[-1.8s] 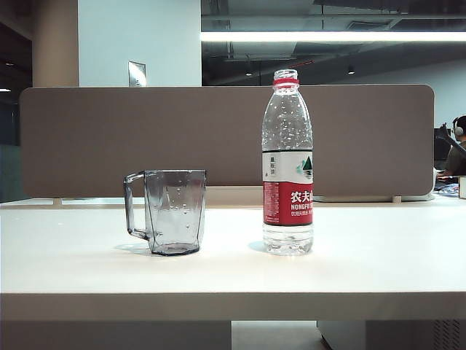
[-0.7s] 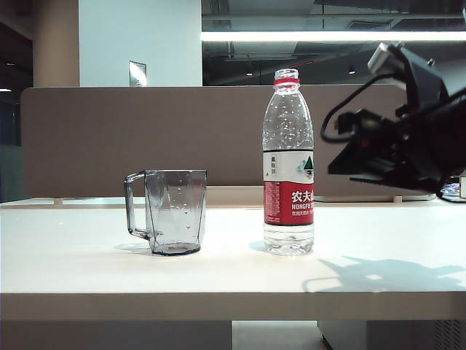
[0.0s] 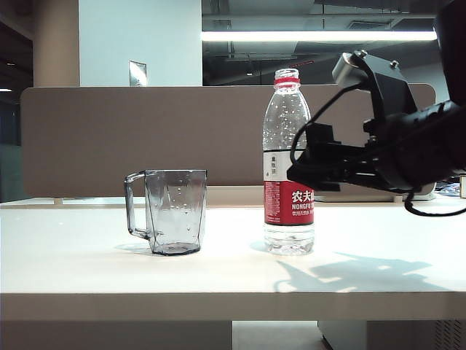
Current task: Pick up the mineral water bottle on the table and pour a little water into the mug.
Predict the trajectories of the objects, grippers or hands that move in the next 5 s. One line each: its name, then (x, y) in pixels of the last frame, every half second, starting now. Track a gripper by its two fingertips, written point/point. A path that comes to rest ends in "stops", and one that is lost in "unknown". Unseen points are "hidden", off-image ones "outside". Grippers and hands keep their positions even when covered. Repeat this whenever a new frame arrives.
clear water bottle with red label: (288, 165) (288, 165) (288, 165) (285, 165) (274, 144) (278, 132) (279, 123) (269, 102) (266, 92) stops
robot's right gripper: (288, 174)/(340, 177) (261, 183)/(309, 185) (257, 188)/(304, 190) (269, 188)/(293, 189) (265, 174)/(285, 167) (295, 152)/(302, 133) (297, 146)/(295, 123) (288, 114)/(284, 90) (285, 107)/(280, 83) stops

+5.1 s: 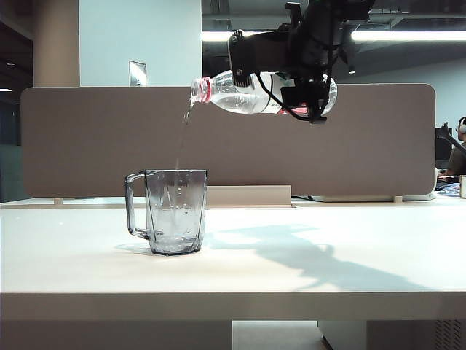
clear water bottle with red label: (264, 92) (256, 97) (275, 127) (272, 161) (269, 164) stops
robot's right gripper: (284, 109)/(281, 84) (254, 121)/(272, 111) (260, 154)/(283, 156) (255, 183)/(279, 185) (246, 186)/(287, 191) (251, 188)/(302, 193) (321, 116)/(323, 116) (386, 107)/(387, 108) outside outside outside

